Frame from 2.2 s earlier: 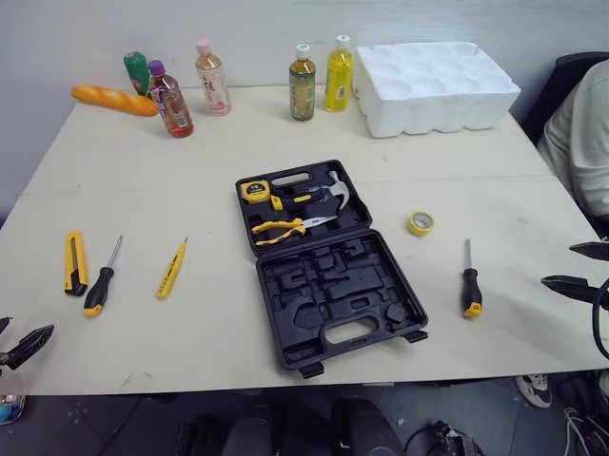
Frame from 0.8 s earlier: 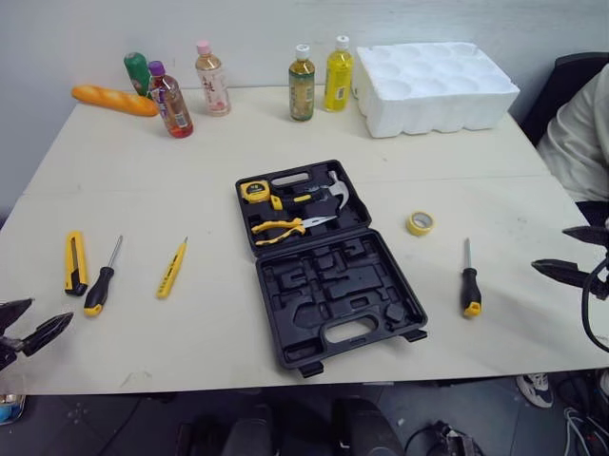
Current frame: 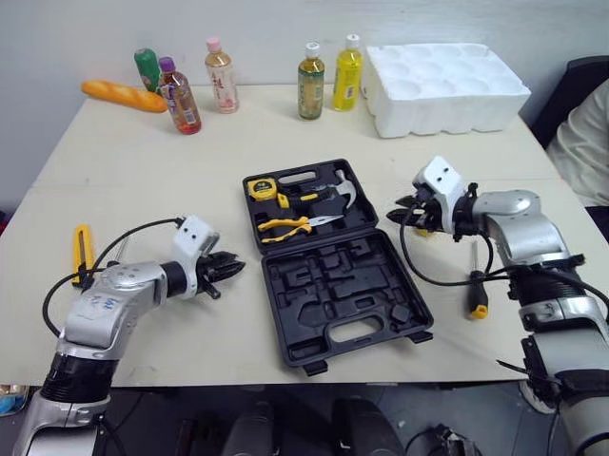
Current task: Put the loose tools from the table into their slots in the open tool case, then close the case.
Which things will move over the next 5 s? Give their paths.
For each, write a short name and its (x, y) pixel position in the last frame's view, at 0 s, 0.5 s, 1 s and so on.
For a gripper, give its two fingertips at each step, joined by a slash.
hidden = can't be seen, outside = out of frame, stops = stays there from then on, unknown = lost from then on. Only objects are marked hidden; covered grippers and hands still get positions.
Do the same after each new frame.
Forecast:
black tool case: (331, 262) (328, 263) (329, 270) (330, 274) (330, 274) (331, 278) stops
left gripper: (238, 256)/(245, 263) (257, 252)/(258, 255) (262, 253)/(262, 256) (267, 252)/(267, 256) (267, 252)/(267, 256) (125, 278)/(142, 288) (45, 299)/(76, 308) (15, 311)/(56, 319) (79, 301)/(118, 307) (100, 295)/(133, 296) (106, 290)/(123, 292)
right gripper: (395, 201)/(385, 216) (378, 223)/(376, 227) (382, 242)/(381, 246) (388, 254)/(387, 257) (389, 254)/(388, 257) (495, 271)/(478, 291) (558, 270)/(530, 294) (567, 258)/(536, 286) (432, 226)/(425, 275) (326, 210)/(334, 270) (317, 205)/(324, 264)

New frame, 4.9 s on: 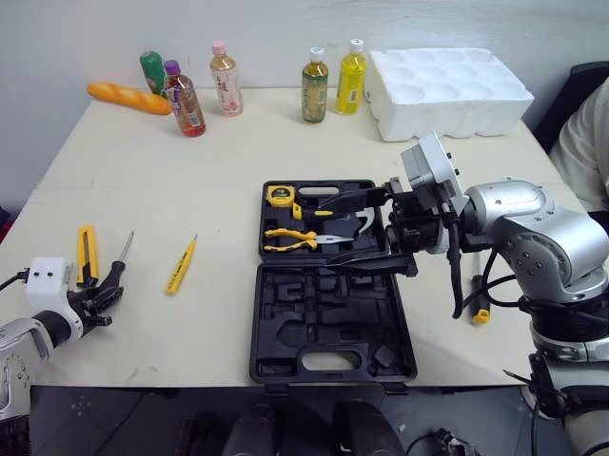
black tool case: (328, 280) (326, 279) (327, 277) (333, 277) (335, 276) (336, 276) (339, 276) (340, 278) stops
black and yellow screwdriver: (114, 273) (177, 271) (283, 262) (309, 266) (317, 270) (319, 272) (318, 273) stops
black and yellow screwdriver: (480, 287) (477, 284) (480, 283) (489, 288) (489, 288) (490, 289) (492, 290) (492, 292) (491, 297) stops
yellow voltage tester pen: (182, 266) (177, 267) (178, 266) (187, 262) (188, 260) (190, 260) (192, 259) (195, 260) (199, 263) stops
yellow utility knife: (87, 256) (81, 259) (80, 257) (89, 250) (92, 248) (94, 247) (97, 246) (101, 246) (107, 249) stops
yellow tape roll: hidden hidden (428, 224) (438, 227) (439, 227) (439, 227) (441, 228) (442, 231) (442, 235) stops
left gripper: (107, 288)/(124, 289) (164, 279)/(176, 288) (264, 256)/(265, 276) (287, 257)/(285, 274) (295, 260)/(293, 276) (305, 257)/(301, 282) (313, 255)/(309, 282) (313, 267)/(312, 272) (317, 271)/(315, 276) (320, 276)/(319, 280) (236, 284)/(246, 291)
right gripper: (318, 206)/(324, 265) (345, 222)/(332, 274) (392, 252)/(348, 293) (394, 276)/(380, 319) (394, 276)/(379, 319) (392, 279)/(376, 321) (388, 276)/(372, 319) (382, 271)/(367, 315) (382, 273)/(366, 315) (382, 275)/(366, 315) (447, 285)/(424, 319)

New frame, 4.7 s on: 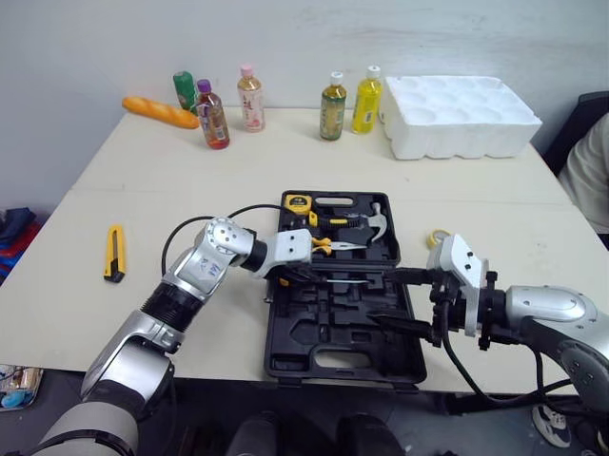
black tool case: (343, 285) (337, 279) (332, 275) (329, 274) (325, 273) stops
black and yellow screwdriver: (321, 280) (318, 275) (314, 271) (310, 273) (307, 270) stops
black and yellow screwdriver: (488, 303) (489, 297) (489, 292) (488, 291) (482, 287) (477, 283) (459, 283) (411, 282) (363, 281) (335, 281) (336, 282)
yellow voltage tester pen: (204, 266) (198, 263) (192, 262) (187, 264) (185, 262) (179, 265) stops
yellow utility knife: (114, 253) (106, 251) (97, 250) (93, 252) (90, 252) (83, 255) stops
yellow tape roll: (441, 240) (440, 236) (439, 231) (438, 230) (433, 227) (427, 225) stops
left gripper: (322, 277)/(320, 282) (179, 288)/(197, 296) (57, 298)/(92, 308) (66, 288)/(102, 299) (233, 238)/(243, 279) (327, 235)/(319, 293) (335, 243)/(325, 300) (310, 249)/(304, 301) (285, 254)/(282, 303) (272, 258)/(271, 304) (277, 258)/(275, 305)
right gripper: (382, 276)/(365, 315) (490, 291)/(463, 321) (582, 300)/(546, 323) (581, 287)/(542, 308) (510, 287)/(469, 292) (493, 298)/(462, 289) (465, 294)/(447, 295) (415, 287)/(403, 292) (365, 280)/(359, 290) (333, 275)/(331, 286) (329, 274)/(327, 282)

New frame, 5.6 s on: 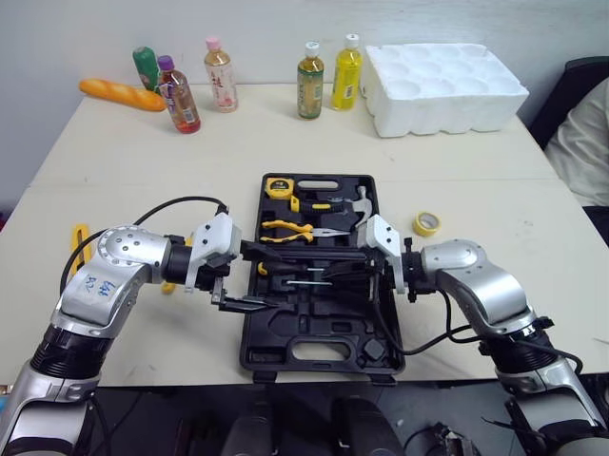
yellow voltage tester pen: (177, 265) (179, 264) (181, 263) (179, 265) (177, 266) (179, 264) (183, 262) (192, 255) (266, 287) (297, 295) (301, 296)
left gripper: (283, 258)/(280, 305) (263, 256)/(269, 299) (243, 254)/(257, 293) (120, 284)/(148, 303) (19, 309)/(58, 310) (104, 284)/(141, 287) (164, 268)/(190, 272) (184, 258)/(195, 264) (250, 281)/(251, 295) (279, 289)/(277, 304) (287, 291)/(285, 303)
right gripper: (324, 273)/(323, 277) (351, 264)/(350, 270) (378, 255)/(377, 263) (470, 238)/(453, 256) (534, 223)/(503, 253) (418, 224)/(398, 271) (335, 222)/(324, 280) (316, 225)/(311, 281) (339, 256)/(331, 312) (351, 262)/(340, 316) (355, 263)/(343, 315)

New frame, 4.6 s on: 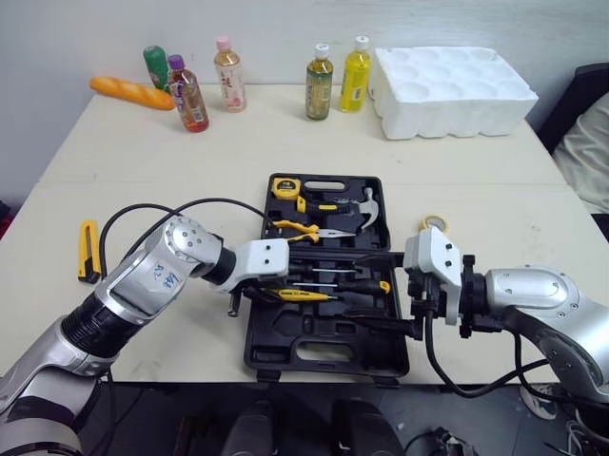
yellow utility knife: (89, 251) (90, 251) (90, 251) (90, 251) (91, 250) (92, 250) (92, 250) (87, 252) (92, 249) (108, 236) (170, 203)
left gripper: (283, 290)/(280, 304) (288, 291)/(286, 303) (294, 293)/(292, 301) (300, 294)/(298, 300) (213, 293)/(228, 302) (127, 292)/(159, 304) (50, 315)/(92, 315) (62, 279)/(104, 268) (73, 264)/(106, 255) (104, 251)/(121, 251) (161, 214)/(176, 229)
right gripper: (353, 262)/(342, 315) (356, 263)/(343, 315) (358, 263)/(345, 315) (361, 264)/(347, 315) (418, 254)/(400, 297) (476, 243)/(452, 279) (517, 240)/(488, 270) (416, 213)/(399, 260) (327, 211)/(324, 270) (314, 215)/(314, 276) (340, 228)/(339, 284)

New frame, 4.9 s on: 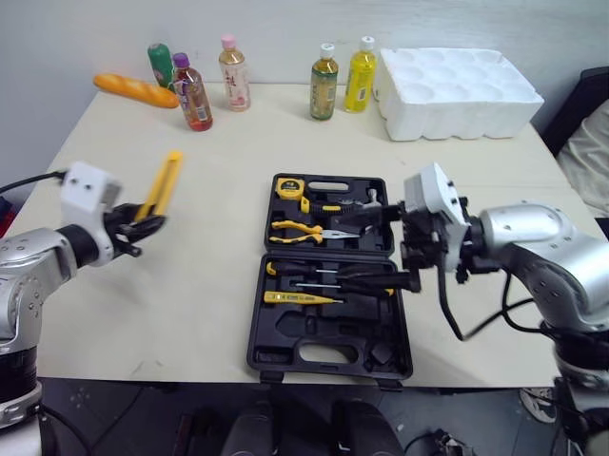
yellow utility knife: (157, 193) (220, 243) (284, 292) (322, 322) (321, 324) (320, 325) (319, 325) (321, 325) (314, 325) stops
left gripper: (149, 206)/(166, 219) (206, 246)/(216, 266) (263, 285)/(266, 312) (306, 310)/(304, 331) (317, 315)/(314, 321) (310, 300)/(304, 314) (218, 257)/(234, 286) (125, 266)/(157, 283) (265, 207)/(277, 252) (295, 207)/(300, 251) (313, 207)/(315, 253)
right gripper: (335, 222)/(336, 279) (360, 251)/(352, 305) (385, 280)/(369, 331) (399, 295)/(379, 345) (396, 295)/(377, 345) (406, 291)/(387, 340) (489, 281)/(462, 316) (562, 274)/(523, 294) (454, 219)/(445, 258) (433, 218)/(429, 257) (422, 217)/(419, 250)

